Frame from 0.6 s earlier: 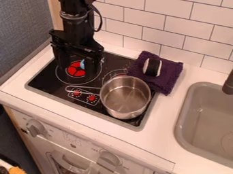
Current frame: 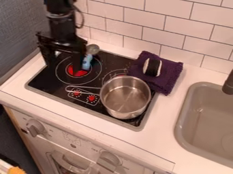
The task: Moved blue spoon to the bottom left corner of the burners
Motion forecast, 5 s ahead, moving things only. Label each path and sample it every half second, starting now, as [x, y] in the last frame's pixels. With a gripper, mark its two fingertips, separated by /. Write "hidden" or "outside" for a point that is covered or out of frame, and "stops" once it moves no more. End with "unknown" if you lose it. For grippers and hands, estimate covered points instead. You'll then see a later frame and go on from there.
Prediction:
blue-handled metal spoon: [90, 57] [89, 57] [89, 57] [91, 57] [93, 57] [84, 57] [49, 58] [23, 62] [29, 74] [36, 76] [36, 77]
black robot gripper: [50, 68]/[76, 74] [59, 60]/[84, 65] [68, 53]/[92, 57] [74, 57]/[98, 59] [79, 64]/[99, 66] [77, 66]/[89, 67] [41, 66]/[52, 70] [12, 71]/[23, 75] [17, 82]/[28, 87] [23, 83]/[36, 89] [20, 80]/[40, 88]

